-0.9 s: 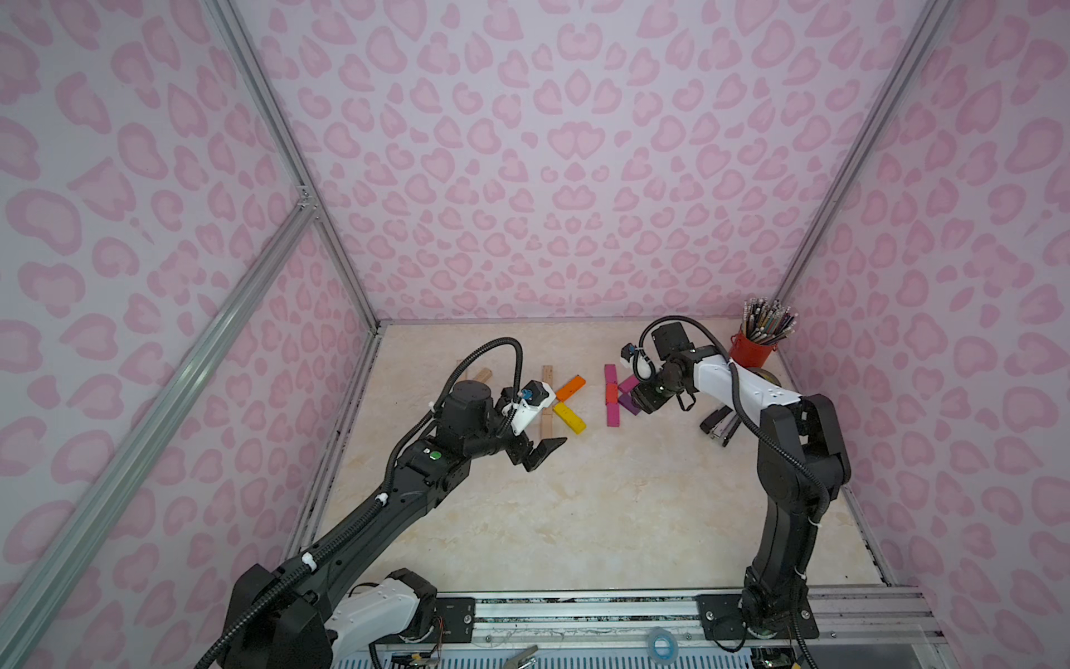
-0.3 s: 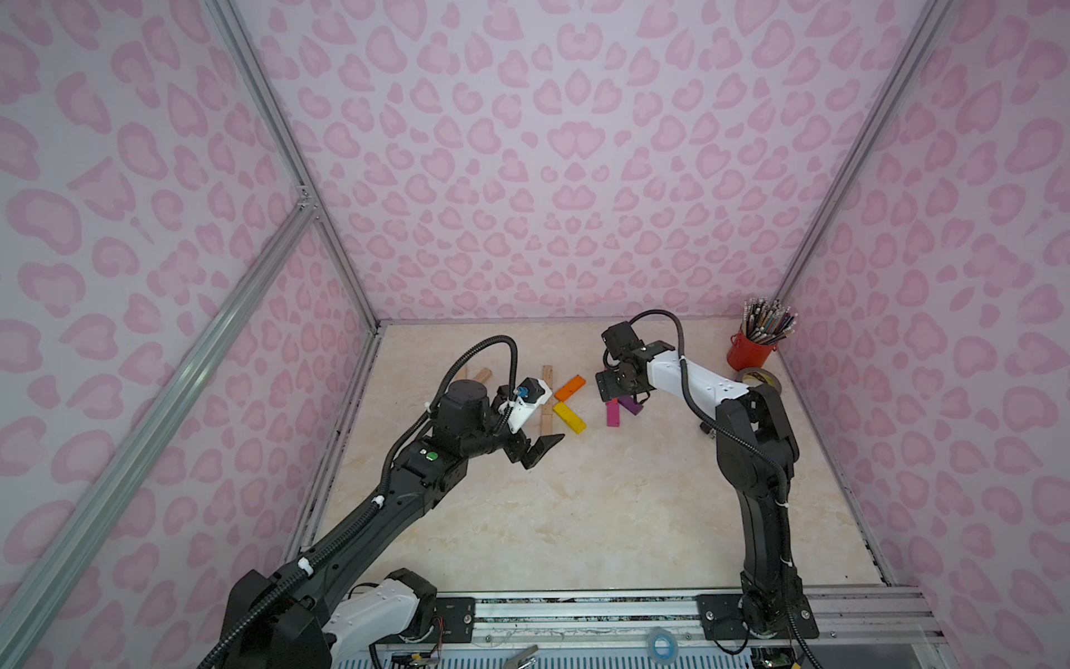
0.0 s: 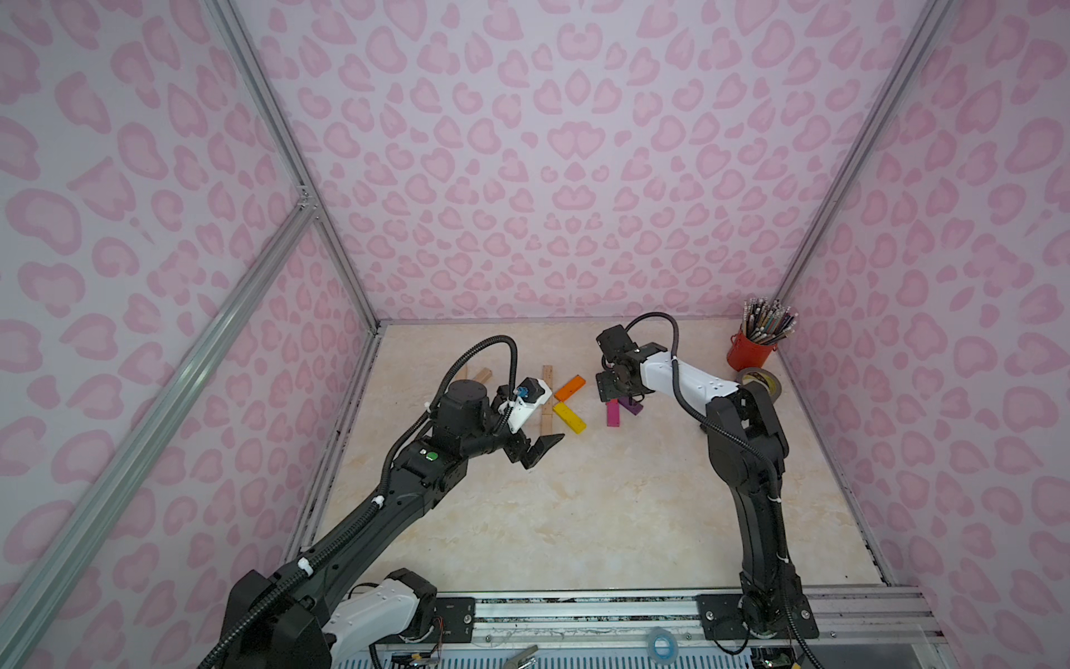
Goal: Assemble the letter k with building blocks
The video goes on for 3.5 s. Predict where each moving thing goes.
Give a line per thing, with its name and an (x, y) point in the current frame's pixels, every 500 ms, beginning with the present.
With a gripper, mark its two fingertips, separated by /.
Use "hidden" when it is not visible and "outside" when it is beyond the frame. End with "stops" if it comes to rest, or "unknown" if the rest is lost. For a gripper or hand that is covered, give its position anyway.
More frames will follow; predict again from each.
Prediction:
robot's left gripper: (537, 398)/(562, 436) (537, 398)/(562, 436) (537, 398)/(562, 436) (537, 398)/(563, 436) (537, 398)/(563, 436) (522, 389)/(553, 421) (418, 410)/(462, 406) (402, 433)/(445, 426)
robot's right gripper: (607, 391)/(638, 385) (605, 392)/(636, 388) (605, 392)/(636, 388) (606, 392)/(636, 389) (607, 392)/(636, 388) (624, 377)/(658, 376) (703, 406)/(746, 409) (702, 424)/(745, 425)

